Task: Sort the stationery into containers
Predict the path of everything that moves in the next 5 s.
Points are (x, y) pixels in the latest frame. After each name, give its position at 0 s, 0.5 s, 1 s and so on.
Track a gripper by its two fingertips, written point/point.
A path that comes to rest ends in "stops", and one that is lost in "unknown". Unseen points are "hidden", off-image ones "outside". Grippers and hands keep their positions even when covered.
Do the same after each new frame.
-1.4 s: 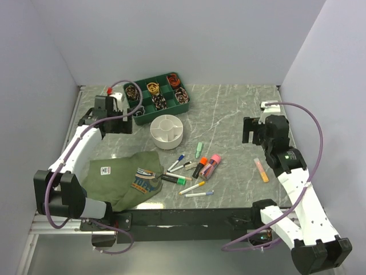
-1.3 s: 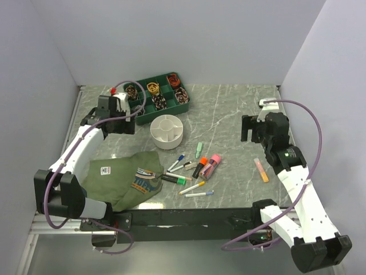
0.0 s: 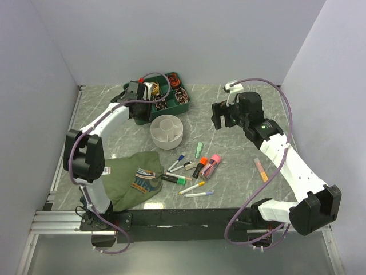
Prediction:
white round divided organizer: (166, 132) (169, 133) (172, 134) (174, 135) (178, 135) (184, 132) (193, 122) stops
robot's left gripper: (144, 118)/(150, 119) (149, 119)/(158, 121) (147, 120)/(160, 123) (151, 119)/(162, 122) (157, 126)/(163, 128) (171, 124)/(171, 124) (179, 111)/(186, 114) (158, 110)/(174, 117) (166, 145)/(173, 149) (178, 153)/(185, 158) (181, 154)/(185, 157)
robot's right gripper: (212, 118)/(229, 111) (213, 122)/(231, 115) (214, 122)/(232, 115) (214, 122)/(232, 115) (217, 125)/(235, 118) (219, 127)/(236, 121) (219, 129)/(236, 123) (218, 138)/(235, 132) (219, 143)/(235, 137) (225, 146)/(241, 141) (226, 145)/(243, 141)

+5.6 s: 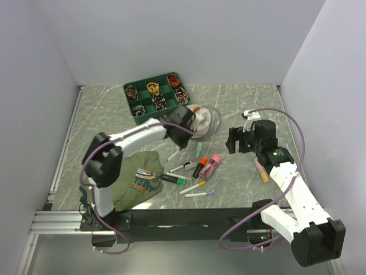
white marker with dark blue cap: (176, 153) (175, 117) (183, 112) (186, 114) stops
robot's left gripper: (185, 146)/(185, 146) (189, 100)/(189, 100) (190, 97)/(190, 97) (190, 101)/(191, 102) (176, 94)/(183, 102) (175, 163)/(177, 170) (178, 164)/(180, 168) (183, 161)/(185, 165) (184, 162)/(186, 166) (182, 166)/(184, 170) (185, 166)/(185, 166)
robot's right gripper: (227, 143)/(243, 140) (225, 137)/(242, 133) (227, 136)/(243, 132) (227, 135)/(243, 131) (226, 135)/(242, 130) (225, 134)/(242, 129) (227, 138)/(243, 133) (227, 139)/(243, 134) stops

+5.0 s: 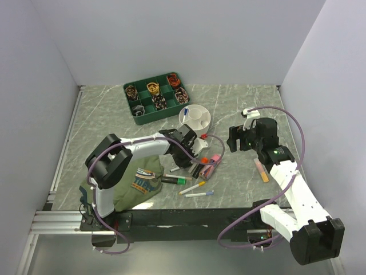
white marker with black cap: (181, 167) (176, 115) (186, 109) (188, 107) (187, 114) (186, 114) (186, 114) (186, 114) (186, 111) (186, 102) (187, 100)
robot's left gripper: (185, 166)/(185, 166) (186, 110)/(186, 110) (188, 105)/(188, 105) (190, 103)/(190, 103) (185, 104)/(188, 107) (183, 97)/(186, 99) (183, 112)/(186, 114) (184, 117)/(186, 119) (186, 115)/(187, 115) (185, 109)/(186, 109) (188, 104)/(188, 105)
robot's right gripper: (228, 141)/(244, 136) (227, 141)/(243, 136) (228, 137)/(244, 132) (229, 137)/(245, 132) (228, 135)/(244, 131) (229, 136)/(244, 132) (231, 136)/(247, 132) (231, 136)/(247, 133) (231, 137)/(248, 133) (232, 137)/(248, 134) (234, 134)/(251, 130)

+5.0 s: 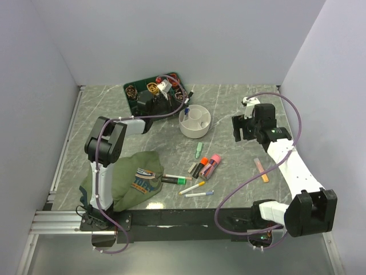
white marker with black cap: (187, 100) (187, 105) (187, 114) stops
robot's left gripper: (188, 105)/(188, 105) (188, 110)/(189, 111) (186, 110)/(188, 112) (173, 102)/(176, 108) (167, 172)/(166, 179) (176, 182)/(175, 188) (184, 174)/(183, 180) (185, 169)/(185, 176) (183, 173)/(183, 179) (183, 173)/(183, 179) (186, 172)/(187, 176)
robot's right gripper: (235, 134)/(251, 130) (235, 134)/(252, 129) (233, 133)/(249, 129) (230, 138)/(246, 131) (225, 151)/(239, 140) (227, 156)/(241, 145) stops

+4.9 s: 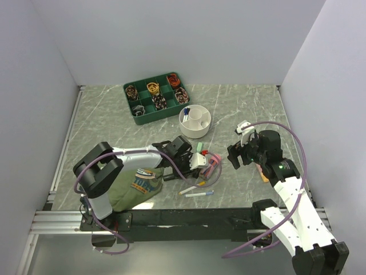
black highlighter with green cap: (174, 176) (171, 176) (181, 124) (192, 108) (195, 110) (193, 118) (191, 121) (190, 124) (189, 126) (188, 126) hidden
robot's left gripper: (186, 171)/(187, 177) (183, 173)/(183, 177) (188, 108)/(189, 112) (198, 96)/(200, 99) (200, 100)/(201, 102) (199, 106)/(201, 108) (194, 109)/(196, 112) (191, 104)/(193, 109) (180, 104)/(185, 112) (164, 132)/(170, 150) (198, 139)/(201, 146)
robot's right gripper: (228, 156)/(242, 146) (228, 156)/(242, 146) (227, 156)/(242, 146) (230, 153)/(244, 144) (232, 150)/(247, 142) (232, 148)/(247, 140) (231, 148)/(246, 139) (231, 146)/(247, 137) (235, 145)/(251, 137) (250, 156)/(266, 146) (250, 149)/(267, 141)

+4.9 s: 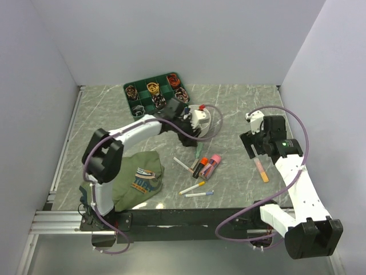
black highlighter with orange cap: (200, 167) (200, 167) (200, 167) (200, 168) (200, 166) (198, 167) (198, 168) (198, 168) (197, 168) (199, 164) (199, 140)
white pen with peach cap: (184, 165) (184, 165) (184, 165) (183, 165) (174, 157) stops
robot's left gripper: (194, 137)/(197, 145) (202, 152)/(208, 159) (200, 156)/(205, 161) (202, 161)/(207, 166) (206, 163)/(207, 164) (206, 149)/(207, 150) (195, 158)/(200, 167) (197, 160)/(202, 169) (200, 159)/(206, 168) (204, 162)/(206, 166) (210, 125)/(212, 128)

